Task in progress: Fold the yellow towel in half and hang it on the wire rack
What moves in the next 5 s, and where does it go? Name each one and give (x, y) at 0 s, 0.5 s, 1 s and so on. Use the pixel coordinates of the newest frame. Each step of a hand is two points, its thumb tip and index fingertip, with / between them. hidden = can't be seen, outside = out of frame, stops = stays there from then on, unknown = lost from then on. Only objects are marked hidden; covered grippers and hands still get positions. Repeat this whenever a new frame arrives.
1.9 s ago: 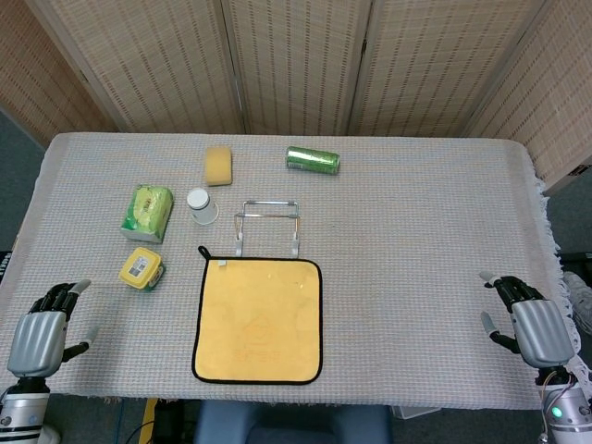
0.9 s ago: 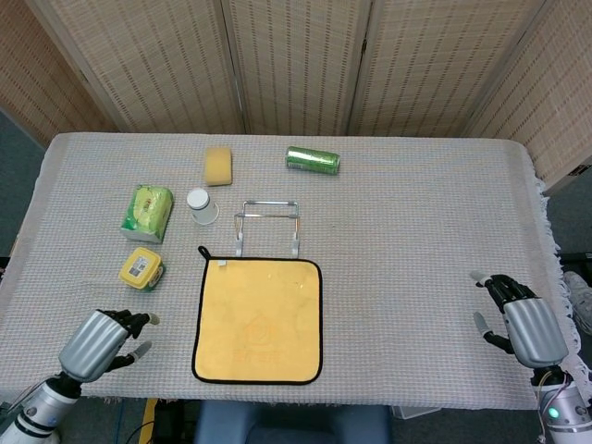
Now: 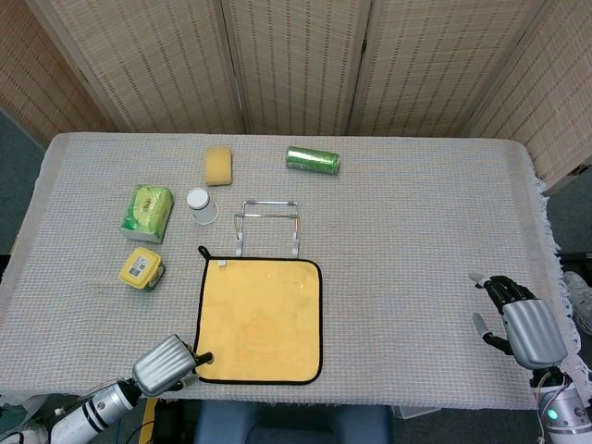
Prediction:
left robot hand: (197, 377)/(211, 361) (201, 380)/(215, 364) (199, 379)/(212, 363) (199, 378)/(211, 362) (204, 375)/(215, 360) (207, 369)/(216, 356) (207, 366)/(216, 355) (208, 366)/(216, 354) (207, 367)/(215, 356) stops
right robot hand: (475, 314)/(470, 275) (475, 314)/(470, 274) (475, 314)/(471, 274) (476, 315)/(472, 275) (477, 315)/(473, 275) (476, 315)/(472, 275) (464, 319)/(457, 280) (412, 336)/(399, 306) (341, 367)/(327, 350) (320, 377)/(307, 366) (312, 376)/(300, 367)

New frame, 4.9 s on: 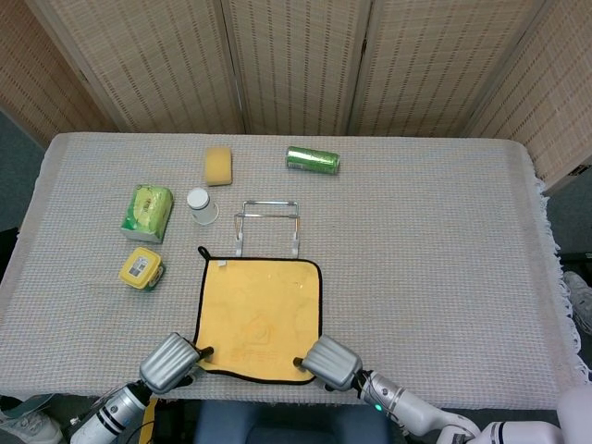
yellow towel with dark backing: (259, 320) (259, 319) (260, 311) (261, 298) (260, 293) (260, 290) stops
left robot hand: (204, 368)/(211, 357) (204, 368)/(211, 357) (203, 356)/(209, 343) (206, 327)/(210, 312) (209, 304)/(211, 288) (210, 291)/(210, 275) (209, 287)/(215, 266) (205, 287)/(212, 255) (200, 289)/(209, 252) (196, 290)/(205, 253) (191, 292)/(200, 255)
right robot hand: (313, 376)/(301, 367) (309, 376)/(297, 366) (309, 359)/(300, 348) (310, 329)/(303, 318) (306, 309)/(301, 297) (303, 298)/(298, 285) (301, 290)/(296, 278) (303, 283)/(297, 271) (307, 277)/(302, 264) (308, 273)/(297, 248) (311, 276)/(299, 252)

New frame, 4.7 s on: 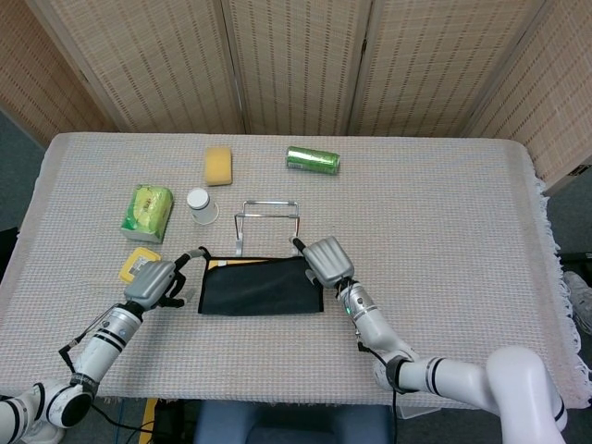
yellow towel with dark backing: (262, 287) (262, 287) (262, 287) (261, 287) (260, 286) (254, 285) (266, 270) (268, 250) (264, 231) (261, 218) (258, 214)
left robot hand: (194, 290)/(204, 253) (189, 293)/(197, 256) (185, 295)/(192, 258) (182, 295)/(189, 258) (181, 295)/(187, 258) (181, 296)/(188, 259) (179, 297)/(186, 260) (175, 300)/(182, 262) (172, 301)/(179, 264) (167, 303)/(172, 266) (159, 305)/(164, 268)
right robot hand: (307, 271)/(292, 240) (313, 279)/(303, 260) (315, 285)/(306, 274) (311, 288)/(301, 277) (307, 288)/(297, 277) (302, 280)/(291, 269) (294, 250)/(284, 237) (285, 223)/(277, 208) (271, 199)/(263, 185) (256, 180)/(247, 166) (250, 170)/(243, 156)

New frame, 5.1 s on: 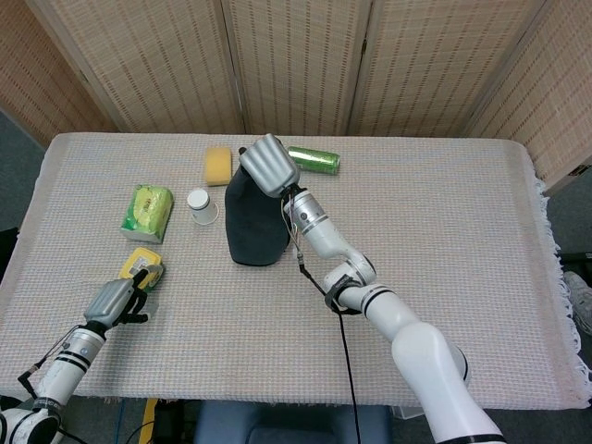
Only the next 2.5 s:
yellow towel with dark backing: (258, 213) (257, 216) (259, 235) stops
left robot hand: (157, 305)/(162, 268) (157, 305)/(161, 268) (154, 302)/(157, 264) (146, 290)/(151, 252) (129, 284)/(133, 249) (113, 304)/(113, 263)
right robot hand: (250, 168)/(242, 154) (251, 167)/(240, 139) (269, 168)/(247, 127) (320, 197)/(302, 160) (446, 244)/(437, 211) (507, 300)/(506, 261)

